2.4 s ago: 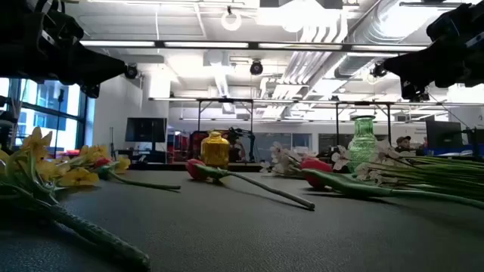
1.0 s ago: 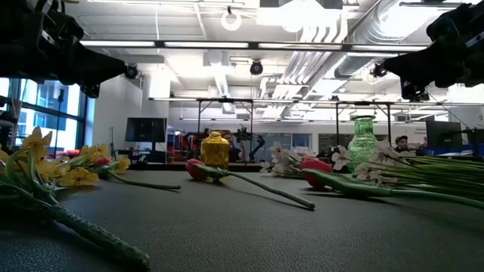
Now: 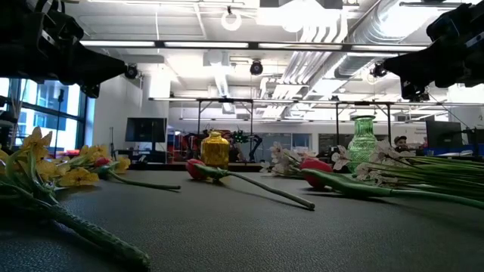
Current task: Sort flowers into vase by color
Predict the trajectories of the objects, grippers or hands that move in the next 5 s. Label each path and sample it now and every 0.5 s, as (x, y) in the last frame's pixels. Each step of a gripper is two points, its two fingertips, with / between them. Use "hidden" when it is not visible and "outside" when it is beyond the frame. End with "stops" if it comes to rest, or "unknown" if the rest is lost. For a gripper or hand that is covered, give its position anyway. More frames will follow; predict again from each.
white flower bunch: (414, 168) (414, 168) (414, 168) (414, 168) (414, 168) (414, 168) (409, 155) (383, 93) (350, 53) (352, 36) (364, 41)
right gripper: (383, 66)/(385, 63) (383, 66)/(385, 63) (380, 51)/(380, 48) (375, 32)/(377, 29) (385, 34)/(388, 32) (391, 36)/(396, 33) outside (448, 97)/(451, 92) (377, 70)/(379, 71) (345, 39)/(347, 43) (355, 41)/(357, 37)

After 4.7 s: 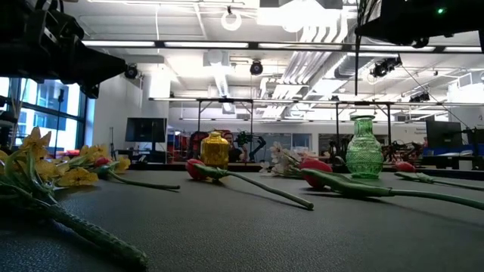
white flower bunch: (363, 30) (365, 48) (367, 65) (369, 80) (375, 83) (380, 87) (385, 90) stops
red tulip: (240, 180) (240, 180) (240, 180) (240, 180) (240, 180) (240, 180) (240, 180) (240, 180) (240, 180) (244, 179) (229, 160)
left gripper: (126, 69)/(124, 64) (126, 69)/(125, 64) (127, 70)/(126, 65) (129, 67)/(127, 61) (133, 48)/(132, 43) (138, 29)/(136, 25) (144, 20)/(143, 17) (144, 55)/(145, 51) (133, 90)/(136, 86) (137, 100)/(140, 97) (142, 90)/(144, 86)
right gripper: (355, 30)/(357, 33) (355, 48)/(357, 39) (354, 66)/(358, 45) (353, 81)/(358, 50) outside outside outside (290, 62)/(296, 65) (242, 132)/(254, 136) (221, 174)/(234, 176) (204, 158)/(210, 161)

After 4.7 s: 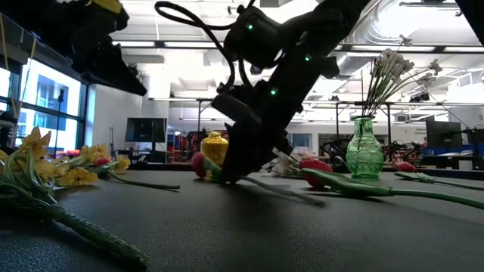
red tulip: (247, 178) (218, 148) (204, 128) (210, 66) (213, 45) (213, 51) (213, 56) (208, 62) (204, 66) (198, 78) (191, 90)
left gripper: (144, 94)/(146, 91) (141, 87)/(143, 83) (134, 77)/(137, 73) (121, 84)/(123, 80) stops
right gripper: (223, 181)/(231, 181) (192, 144)/(196, 147) (182, 122)/(185, 126) (196, 48)/(198, 52) (203, 26)/(204, 29) (205, 37)/(206, 40) (206, 48)/(208, 51) (202, 54)/(204, 57) (199, 58)/(201, 61) (194, 68)/(199, 72) (189, 77)/(196, 82)

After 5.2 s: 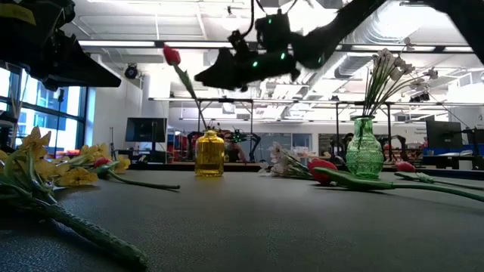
white flower bunch: (293, 163) (293, 163) (293, 163) (293, 163) (293, 163) (293, 163) (290, 163) (286, 138) (285, 53) (314, 31) (317, 19)
left gripper: (119, 85)/(120, 81) (119, 85)/(121, 80) (122, 86)/(123, 82) (126, 89)/(129, 85) (132, 94)/(135, 90) (134, 93)/(135, 89) (134, 95)/(136, 91) (137, 92)/(139, 88) (163, 79)/(164, 74) (225, 70)/(225, 65) (284, 51)/(286, 45)
right gripper: (194, 78)/(203, 84) (235, 69)/(244, 73) (306, 88)/(314, 91) (306, 144)/(329, 145) (296, 156)/(323, 156) (306, 179)/(333, 178) (312, 177)/(320, 178) (311, 145)/(317, 146) (300, 73)/(306, 76) outside outside

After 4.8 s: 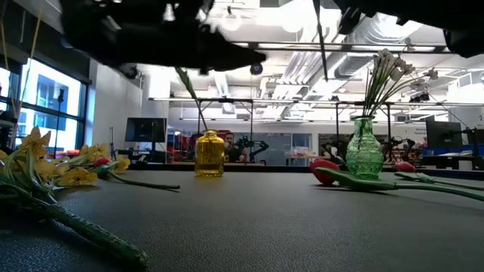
white flower bunch: (318, 21) (314, 15) (308, 17) (302, 25) (295, 32) (294, 34) (320, 31) (351, 27) (361, 34) (364, 46) (360, 68)
left gripper: (265, 59)/(265, 55) (314, 39)/(317, 29) (318, 22)/(318, 11) (309, 48)/(309, 40) (300, 75)/(300, 70) (298, 80)/(299, 76) (290, 93)/(293, 88) (280, 110)/(286, 104) (254, 97)/(259, 90) (229, 80)/(234, 73) (226, 82)/(231, 74)
right gripper: outside outside outside outside (300, 38)/(299, 21) (291, 44)/(284, 30) (310, 39)/(307, 32) (336, 31)/(339, 33) (348, 44)/(350, 26) (352, 61)/(353, 22) (348, 73)/(347, 34)

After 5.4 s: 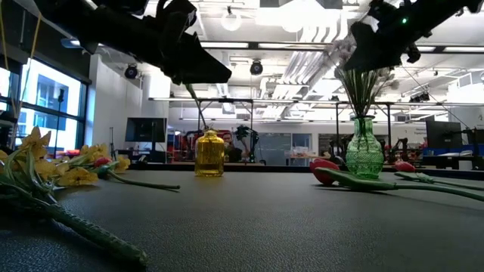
white flower bunch: (371, 97) (371, 95) (376, 94) (381, 93) (387, 92) stops
red tulip: (383, 181) (383, 181) (383, 181) (383, 181) (383, 181) (383, 181) (319, 127) (234, 41) (227, 36) (216, 55) (212, 70)
left gripper: (226, 82)/(231, 73) (219, 65)/(222, 55) (192, 60)/(194, 53) (160, 64)/(162, 60) (158, 90)/(161, 87) (166, 124)/(172, 118) (144, 141)/(152, 133) (128, 149)/(135, 143) (135, 140)/(140, 134) stops
right gripper: (344, 69)/(352, 26) (375, 54)/(383, 63) (378, 66)/(385, 74) (369, 91)/(376, 94) (355, 154)/(351, 144) (376, 193)/(371, 188) (324, 136)/(322, 136) (238, 40)/(241, 44) (226, 27)/(232, 21) (216, 43)/(226, 25) (210, 60)/(221, 40)

